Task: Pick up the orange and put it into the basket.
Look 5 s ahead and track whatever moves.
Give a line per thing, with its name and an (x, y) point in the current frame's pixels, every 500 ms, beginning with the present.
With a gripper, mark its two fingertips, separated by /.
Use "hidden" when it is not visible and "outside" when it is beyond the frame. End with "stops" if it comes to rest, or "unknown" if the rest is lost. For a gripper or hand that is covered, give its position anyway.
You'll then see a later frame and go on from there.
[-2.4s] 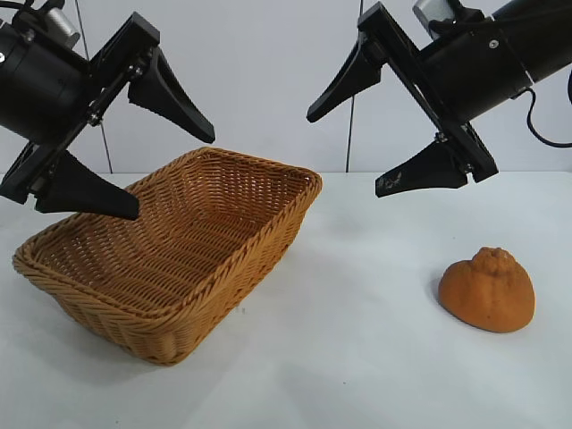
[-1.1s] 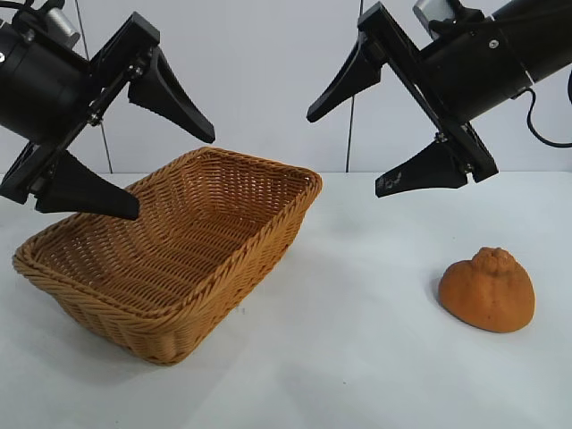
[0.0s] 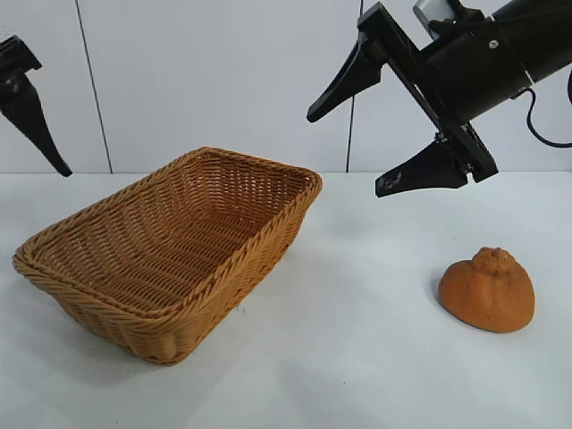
brown wicker basket: (168, 252) (168, 252) (168, 252) (168, 252) (179, 246) (199, 240) (219, 233) (234, 254) (238, 265) stops
robot's left gripper: outside/(48, 199) (27, 271)/(93, 214) (62, 350)/(122, 297) (85, 357)/(133, 312) (93, 331)/(100, 324) (78, 259)/(85, 255) (114, 230)/(121, 228) (132, 263)/(138, 261) (114, 260)/(163, 247) (14, 136)/(71, 129) outside

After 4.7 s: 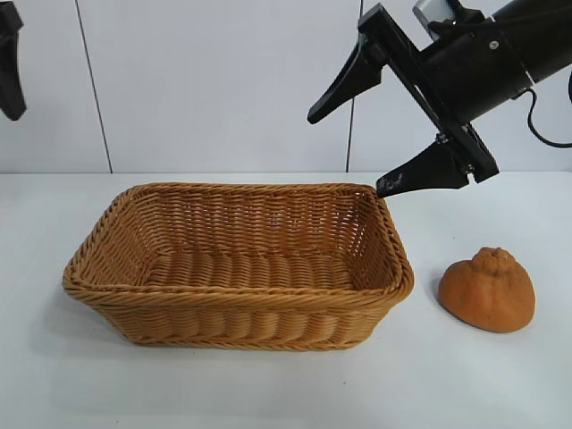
orange with knobby top: (486, 291) (486, 291) (486, 291) (486, 291) (486, 291) (486, 291) (486, 291) (470, 218) (380, 124) (262, 188) (257, 265)
robot's right gripper: (324, 145)/(365, 189) (324, 145)/(365, 189) (322, 146)/(364, 190) (324, 138)/(368, 179) (437, 162)/(495, 178) (469, 238)/(528, 253) (464, 298)/(520, 312) (486, 227)/(490, 228) (357, 127)/(361, 129) (258, 217)/(262, 218) (247, 276)/(277, 280)

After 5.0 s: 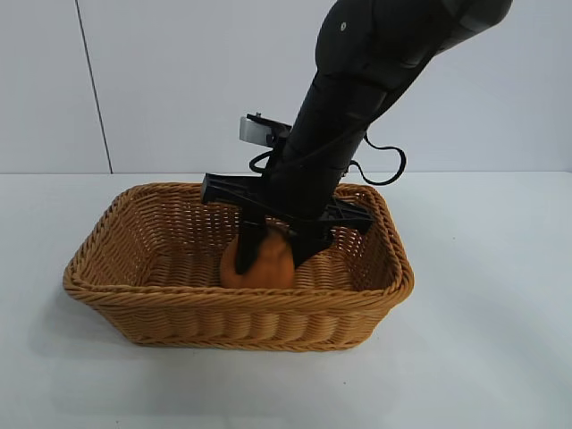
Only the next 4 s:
robot's right gripper: (251, 277)/(273, 280) (236, 219)/(284, 222) (356, 141)/(400, 135) (475, 137)/(523, 137) outside outside stops

